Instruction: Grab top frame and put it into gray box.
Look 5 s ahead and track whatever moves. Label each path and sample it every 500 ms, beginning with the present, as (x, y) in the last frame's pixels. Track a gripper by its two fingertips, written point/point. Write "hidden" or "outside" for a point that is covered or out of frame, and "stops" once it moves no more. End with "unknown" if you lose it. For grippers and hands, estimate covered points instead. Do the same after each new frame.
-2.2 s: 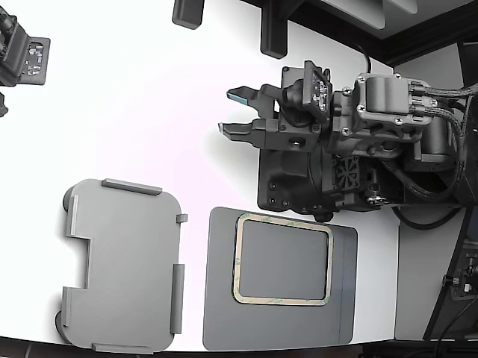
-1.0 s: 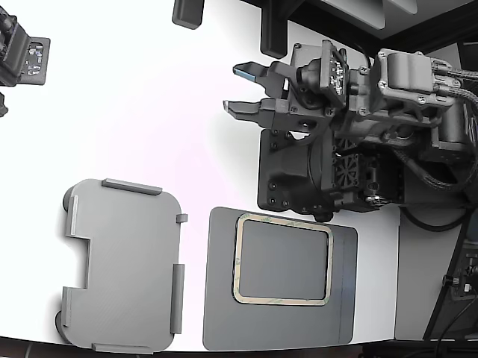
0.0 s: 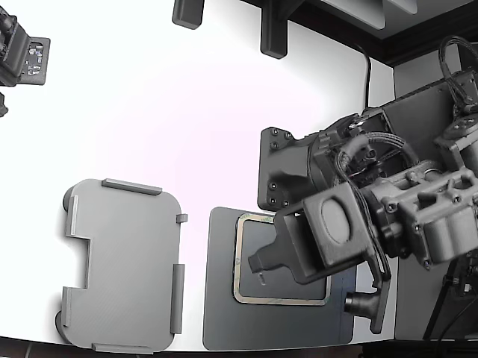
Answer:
rectangular frame with beige tape: (283, 260) (283, 260) (283, 260) (283, 260) (283, 260) (283, 260) (283, 260) (283, 260) (283, 260) (284, 259) (289, 269)
black robot gripper: (255, 267)/(250, 263) (281, 289)/(276, 306) (310, 296)/(307, 324) (323, 302)/(320, 330) (316, 298)/(314, 324) (310, 295)/(308, 319) (307, 294)/(305, 316) (304, 293)/(302, 314) (302, 292)/(300, 312) (302, 296)/(300, 309) (310, 306)/(310, 316)

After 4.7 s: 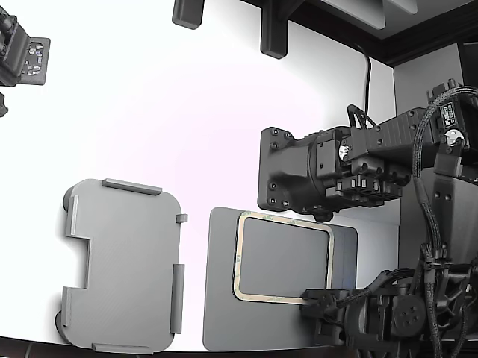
rectangular frame with beige tape: (284, 259) (296, 276) (312, 297) (293, 345) (253, 346) (174, 316) (136, 284) (132, 272) stops
black robot gripper: (302, 297)/(300, 308) (311, 312)/(310, 322) (297, 326)/(292, 331) (258, 323)/(255, 315) (231, 297)/(227, 290) (200, 267)/(196, 269) (178, 250)/(175, 253) (175, 242)/(172, 245) stops

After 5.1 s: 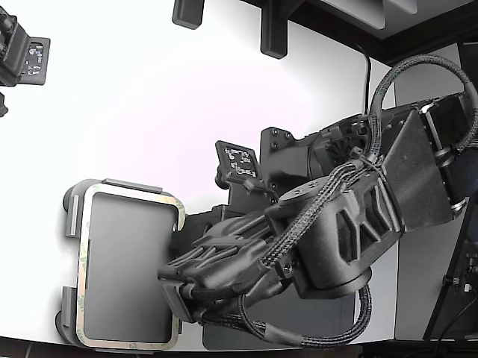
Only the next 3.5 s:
black robot gripper: (173, 239)/(170, 242) (172, 238)/(168, 241) (170, 237)/(166, 240) (168, 238)/(165, 241) (164, 229)/(156, 233) (158, 218)/(145, 223) (201, 89)/(187, 117) (232, 85)/(222, 118)

